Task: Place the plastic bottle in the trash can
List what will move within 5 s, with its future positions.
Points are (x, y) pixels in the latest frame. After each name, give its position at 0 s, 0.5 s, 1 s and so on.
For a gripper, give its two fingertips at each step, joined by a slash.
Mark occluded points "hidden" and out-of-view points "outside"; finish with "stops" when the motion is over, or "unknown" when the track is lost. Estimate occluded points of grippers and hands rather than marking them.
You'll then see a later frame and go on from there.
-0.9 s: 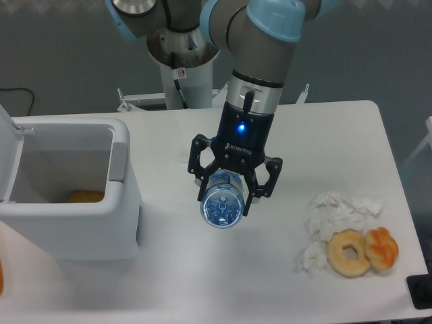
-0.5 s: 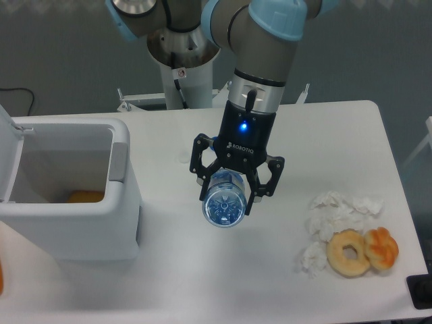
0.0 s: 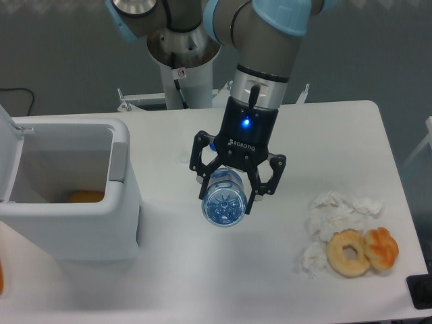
clear blue plastic bottle: (225, 194) (223, 190) (210, 173) (179, 142) (140, 114) (106, 97) (84, 122) (69, 142) (58, 147) (47, 151) (44, 160)
gripper: (246, 209)/(205, 196) (249, 205)/(205, 192) (237, 187)/(191, 174) (198, 140)/(148, 121) (159, 91)/(106, 69) (124, 104)/(74, 78) (103, 134)/(57, 106) (88, 159)/(46, 130) (65, 165)/(27, 134) (57, 169)/(22, 139) (57, 170)/(22, 138)

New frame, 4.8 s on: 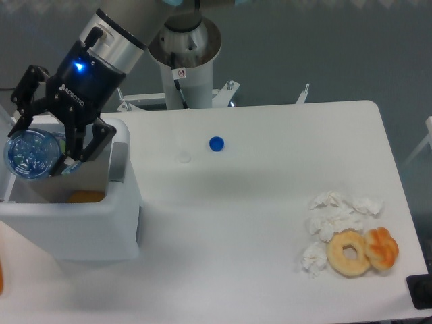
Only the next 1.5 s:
clear blue plastic bottle: (41, 154) (48, 167) (55, 179) (60, 189)
gripper: (56, 170)/(22, 139) (59, 171)/(21, 136) (63, 172)/(22, 135) (163, 193)/(118, 172)

